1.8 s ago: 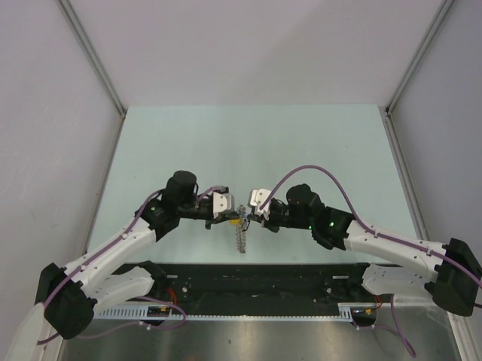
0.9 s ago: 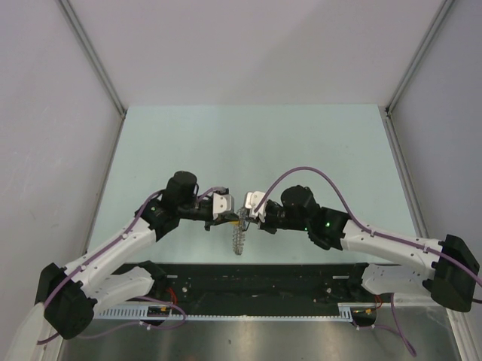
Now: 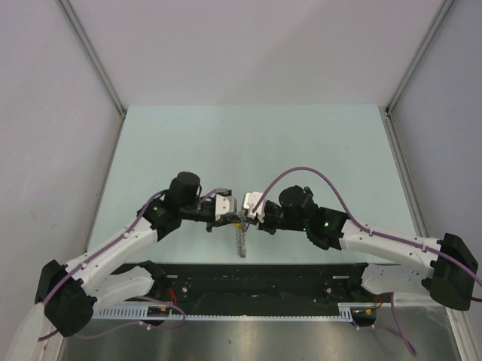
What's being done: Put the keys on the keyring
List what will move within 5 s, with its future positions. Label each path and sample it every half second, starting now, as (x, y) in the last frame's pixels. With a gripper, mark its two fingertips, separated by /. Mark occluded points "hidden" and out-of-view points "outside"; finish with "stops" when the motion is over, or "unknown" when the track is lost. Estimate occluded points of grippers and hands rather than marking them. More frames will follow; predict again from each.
robot's left gripper: (241, 221)/(241, 221) (241, 219)/(241, 219) (242, 219)/(242, 219) (242, 218)/(242, 218) (242, 219)/(242, 219) (242, 220)/(242, 220) (242, 222)/(242, 222) (242, 218)/(242, 218) (243, 214)/(243, 214) (236, 209)/(236, 209) (227, 199)/(229, 203)

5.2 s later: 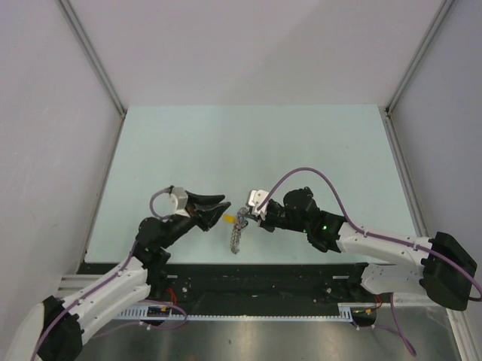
robot's left gripper: (225, 196)/(230, 201) (230, 197)/(232, 208) (242, 209)/(242, 214) (244, 214)/(244, 215) (244, 214)/(244, 216) (244, 215)/(244, 215) (244, 215)/(244, 215) (245, 208)/(245, 208) (238, 205)/(241, 210) (238, 193)/(240, 205) (242, 208)/(241, 216)

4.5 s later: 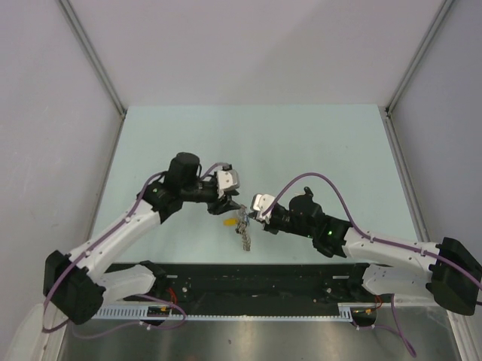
large metal keyring disc: (244, 228) (244, 228) (245, 229) (245, 229) (246, 229) (251, 228) (250, 226) (249, 227) (251, 224) (247, 211) (233, 194)
key with yellow tag: (231, 222) (232, 222) (233, 222) (234, 222) (236, 221) (236, 222) (239, 222) (234, 223) (236, 222) (243, 212) (239, 195)
key with black-framed tag: (240, 228) (240, 228) (240, 228) (240, 228) (240, 229) (244, 228) (246, 226) (247, 225) (252, 222) (256, 211) (249, 201)
key with blue-framed tag: (246, 217) (246, 217) (246, 217) (248, 218) (249, 218) (250, 216) (250, 214) (250, 210) (251, 208) (248, 201) (237, 186)
robot's left gripper: (239, 195)/(241, 207) (242, 208)/(242, 217) (245, 212)/(244, 219) (245, 216)/(245, 216) (247, 214)/(247, 214) (248, 211)/(248, 211) (247, 207)/(247, 207) (245, 207)/(245, 207) (226, 183)/(240, 195) (176, 157)/(203, 161) (162, 170)/(190, 173)
robot's right gripper: (249, 215)/(249, 215) (249, 216)/(249, 216) (249, 216)/(249, 216) (249, 216)/(249, 216) (252, 214)/(252, 214) (254, 214)/(254, 214) (249, 216)/(249, 216) (252, 213)/(252, 213) (254, 211)/(254, 211) (252, 193)/(252, 193) (233, 172)/(233, 172)

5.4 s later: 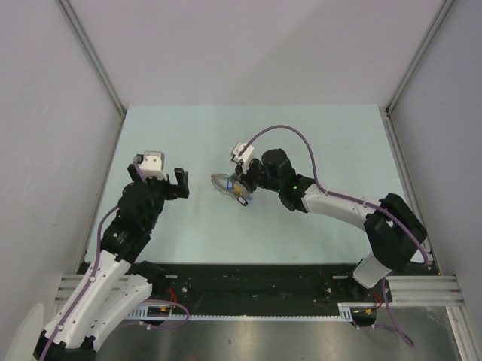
large metal keyring disc: (229, 186) (235, 204) (237, 207) (240, 206) stops
key with yellow tag: (237, 189) (241, 181) (243, 182) (245, 183) (245, 183) hidden (244, 183) hidden (246, 184) stops
key with blue-framed tag: (230, 185) hidden hidden (263, 193) stops
key with solid blue tag: (249, 198) hidden hidden (256, 221) stops
robot's left gripper: (157, 169)/(185, 172) (157, 170)/(186, 172) (159, 170)/(187, 173) (169, 172)/(196, 177) (208, 190)/(230, 199) (238, 218)/(258, 229) (254, 226)/(273, 235) (237, 197)/(258, 205) (217, 210)/(225, 214) (222, 212)/(226, 214) (222, 216)/(225, 217)
robot's right gripper: (232, 176)/(232, 176) (249, 216)/(249, 216) (248, 227)/(252, 223) (263, 211)/(273, 205) (271, 215)/(281, 210) (286, 206)/(298, 201) (291, 204)/(303, 199) (287, 203)/(298, 198) stops

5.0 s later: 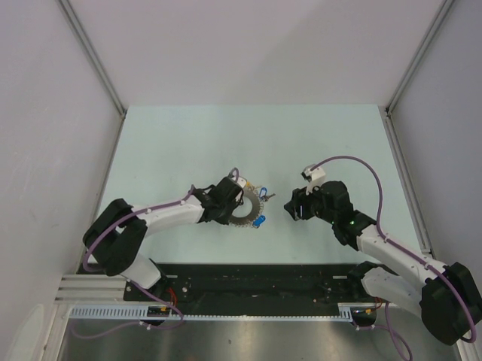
large metal keyring disc: (242, 206) (242, 206) (240, 206) (242, 202) (247, 211) (262, 215) (258, 220) stops
key with yellow tag: (248, 184) (248, 184) (247, 184) (246, 184) (240, 203) (251, 218) (252, 222) (260, 222) stops
key with black-framed tag: (240, 199) (240, 199) (238, 198) (235, 199) (233, 213) (245, 218) (248, 218) (255, 220) stops
key with blue-framed tag: (264, 194) (264, 194) (264, 194) (263, 195) (250, 215) (260, 223) (259, 232) (257, 242) stops
key with solid blue tag: (258, 221) (258, 221) (257, 222) (258, 220) (258, 229) (265, 235) (262, 243) (256, 248) (255, 248) (252, 247) (252, 247)
robot's left gripper: (222, 216)/(225, 217) (223, 217)/(225, 217) (222, 215)/(222, 215) (229, 201)/(229, 201) (242, 196)/(242, 196) (256, 202)/(256, 202) (258, 206)/(258, 206) (258, 205)/(258, 205) (247, 190)/(252, 208) (248, 201)/(251, 211) (252, 204)/(254, 209)
robot's right gripper: (285, 205)/(296, 200) (285, 207)/(295, 201) (284, 207)/(294, 201) (274, 207)/(283, 200) (264, 207)/(268, 198) (262, 207)/(264, 197) (260, 206)/(260, 201) (259, 206)/(259, 206) stops

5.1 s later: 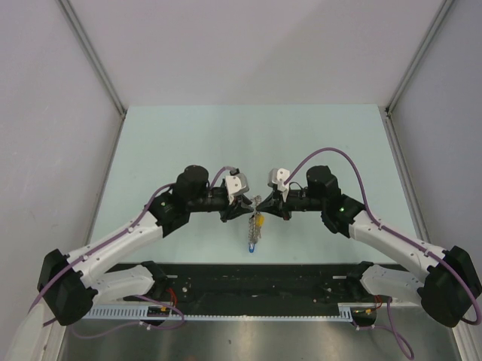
large metal keyring disc: (255, 220) (255, 220) (252, 221) (240, 213) (234, 209) (232, 209) stops
key with yellow tag: (261, 221) (261, 221) (260, 221) (248, 215) (242, 213) (240, 214) stops
key with black-framed tag: (252, 220) (251, 220) (250, 220) (236, 212) (229, 209) (227, 209) stops
key with blue-framed tag: (254, 241) (254, 241) (249, 247) (242, 236) (238, 231) (235, 230) (233, 229) (232, 229) (230, 228) stops
key with solid blue tag: (252, 247) (252, 247) (251, 247) (243, 236) (238, 230) (236, 229) (234, 228) (233, 228) (232, 227) stops
robot's left gripper: (252, 204)/(254, 209) (253, 207)/(254, 208) (250, 209)/(250, 209) (235, 196)/(235, 196) (227, 195)/(227, 195) (225, 193)/(225, 193) stops
robot's right gripper: (256, 208)/(256, 208) (256, 208)/(256, 208) (257, 206)/(259, 201) (288, 182)/(296, 179) (309, 192)/(317, 191) (301, 194)/(308, 194) (279, 197)/(285, 195) (298, 185)/(307, 185) (295, 195)/(303, 194) stops

